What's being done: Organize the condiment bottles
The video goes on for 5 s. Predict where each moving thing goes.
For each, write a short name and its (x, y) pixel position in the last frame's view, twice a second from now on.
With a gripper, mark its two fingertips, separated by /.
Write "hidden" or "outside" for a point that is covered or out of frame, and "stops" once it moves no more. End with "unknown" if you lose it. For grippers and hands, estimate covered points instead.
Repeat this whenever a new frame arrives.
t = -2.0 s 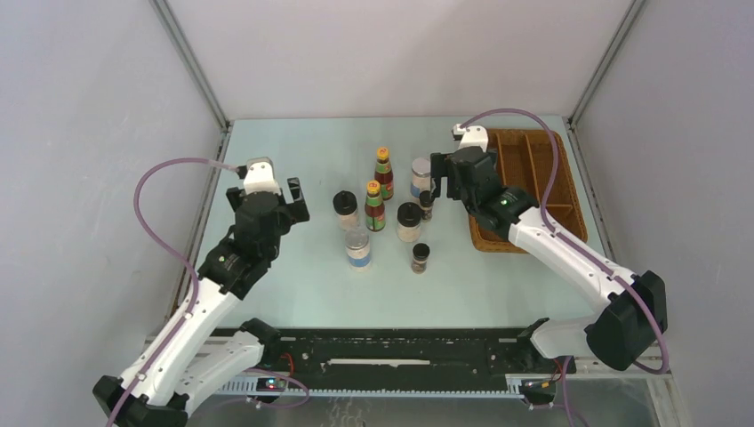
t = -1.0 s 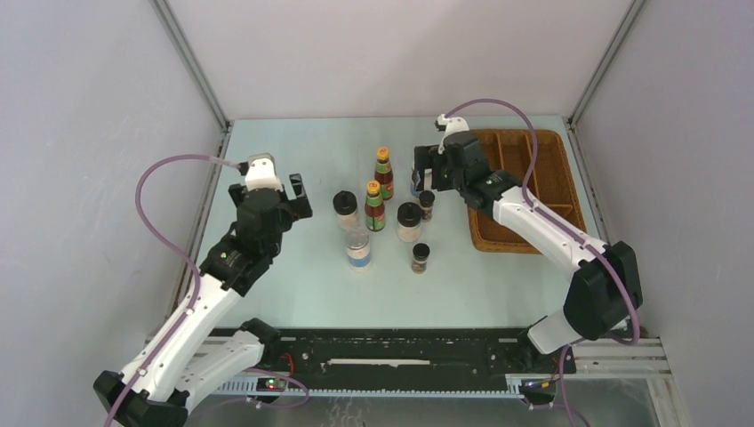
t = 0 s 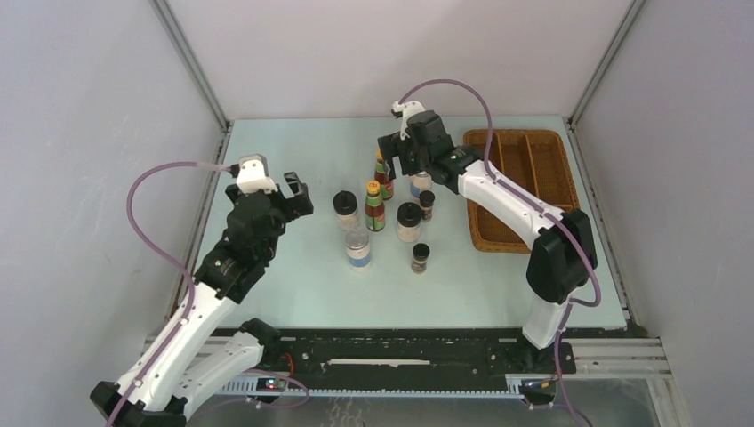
red sauce bottle with yellow cap: (384, 173) (384, 173) (384, 173) (384, 173) (384, 173) (384, 173) (385, 171) (394, 161) (419, 131) (460, 112) (510, 111)
robot's right gripper: (384, 167)/(414, 156) (376, 164)/(405, 152) (373, 163)/(399, 151) (374, 160)/(392, 151) (376, 161)/(388, 155) (376, 161)/(387, 155) (377, 159)/(388, 153) (383, 148)/(394, 143) (406, 112)/(418, 108) (461, 97)/(475, 96) (513, 92)/(527, 95)

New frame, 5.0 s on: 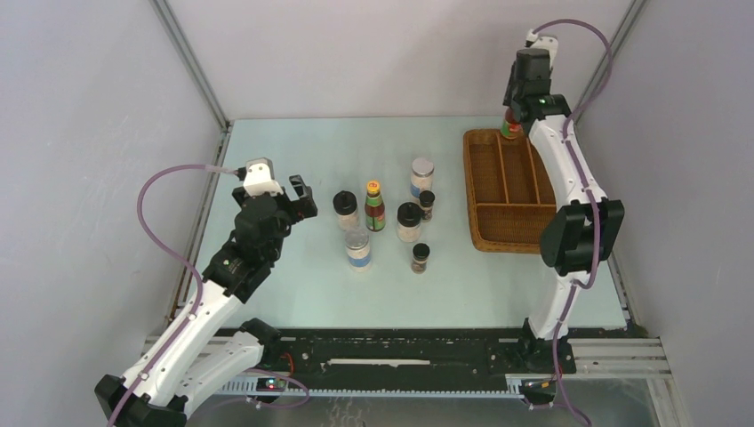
red sauce bottle with yellow cap: (515, 112) (539, 124) (558, 125) (556, 128) (551, 135) stops
robot's right gripper: (516, 94)/(530, 96) (544, 105)/(557, 109) (564, 106)/(577, 111) (561, 108)/(574, 113) (556, 117)/(568, 121) (554, 120)/(566, 124) (554, 119)/(566, 124) (553, 118)/(565, 123) stops

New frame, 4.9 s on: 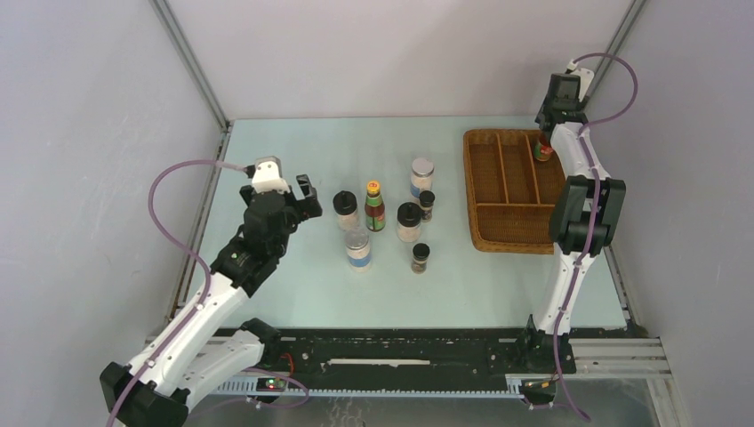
robot's right gripper: (549, 117)/(566, 123) (547, 108)/(568, 116) (533, 91)/(558, 99) (468, 135)/(495, 135) (401, 186)/(423, 173) (373, 217)/(389, 200) (364, 203)/(381, 186) (367, 193)/(385, 177) (365, 193)/(382, 178) (363, 195)/(380, 180) (364, 200)/(378, 187)

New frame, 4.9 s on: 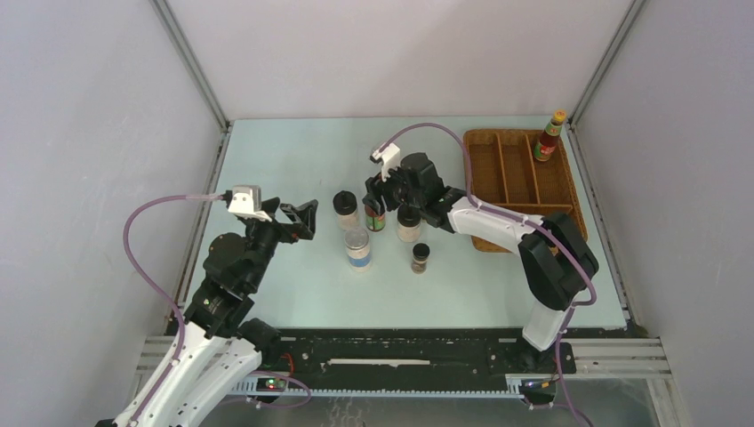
red sauce bottle with yellow cap: (375, 206) (373, 208) (373, 208) (372, 207) (373, 196) (373, 186) (400, 160) (451, 144) (497, 143) (533, 151) (552, 152)
robot's right gripper: (364, 199)/(379, 186) (364, 196)/(374, 187) (363, 197)/(372, 188) (362, 199)/(371, 190) (364, 202)/(373, 192) (362, 178)/(372, 167) (384, 147)/(396, 137) (447, 116)/(463, 108) (492, 124)/(509, 121) (537, 130)/(553, 131) (559, 128)/(575, 132)

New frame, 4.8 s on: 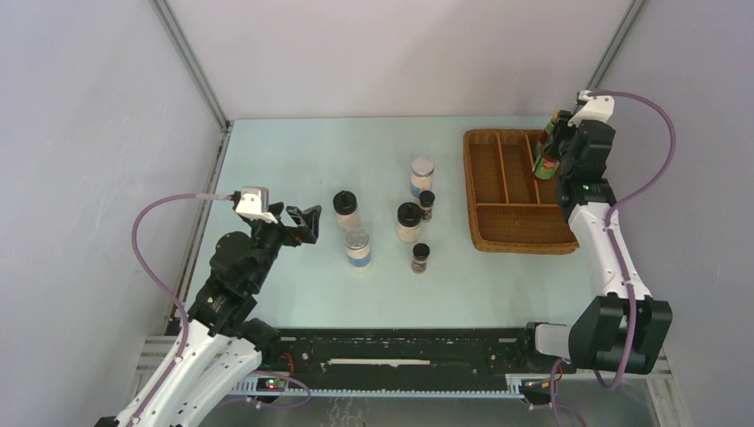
robot's right gripper: (555, 129)/(571, 131) (562, 129)/(578, 132) (560, 135)/(574, 139) (558, 138)/(572, 141) (565, 139)/(579, 143) (564, 141)/(578, 144) (558, 141)/(572, 144) (556, 144)/(570, 147) (555, 144)/(569, 148) (557, 140)/(580, 147) (565, 122)/(591, 131)

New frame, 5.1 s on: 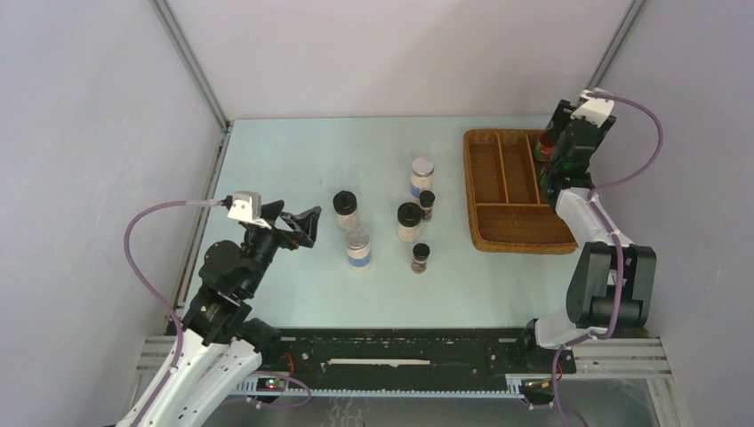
robot's right gripper: (564, 113)/(591, 122) (465, 120)/(495, 117) (404, 157)/(430, 148) (404, 166)/(430, 160) (410, 169)/(437, 165) stops

